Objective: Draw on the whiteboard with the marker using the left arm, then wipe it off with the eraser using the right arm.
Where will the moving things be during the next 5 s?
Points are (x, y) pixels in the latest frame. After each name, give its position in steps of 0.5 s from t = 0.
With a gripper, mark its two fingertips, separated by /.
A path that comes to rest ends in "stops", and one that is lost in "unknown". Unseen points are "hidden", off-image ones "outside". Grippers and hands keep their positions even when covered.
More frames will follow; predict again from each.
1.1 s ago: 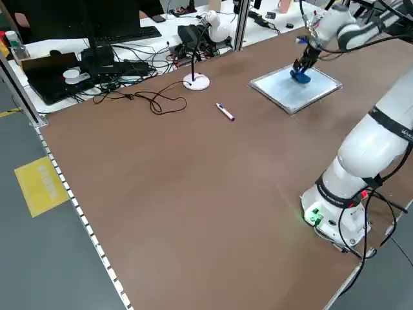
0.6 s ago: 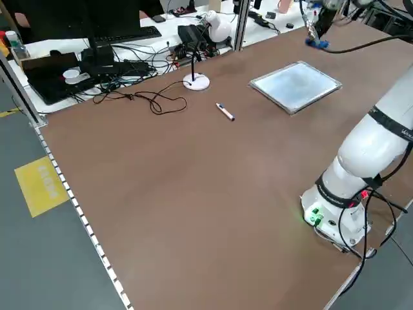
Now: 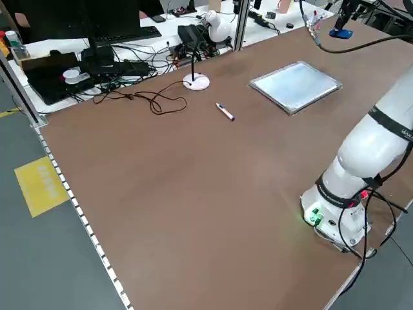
blue eraser: (341, 34) (347, 37) (351, 41) (350, 47) (349, 52) (347, 54) stops
robot gripper: (336, 30)/(340, 29) (342, 34)/(346, 32) (346, 37)/(350, 36) (345, 44)/(349, 42) (344, 49)/(348, 47) (342, 50)/(347, 47) (341, 48)/(347, 45) (341, 41)/(350, 37) outside outside outside

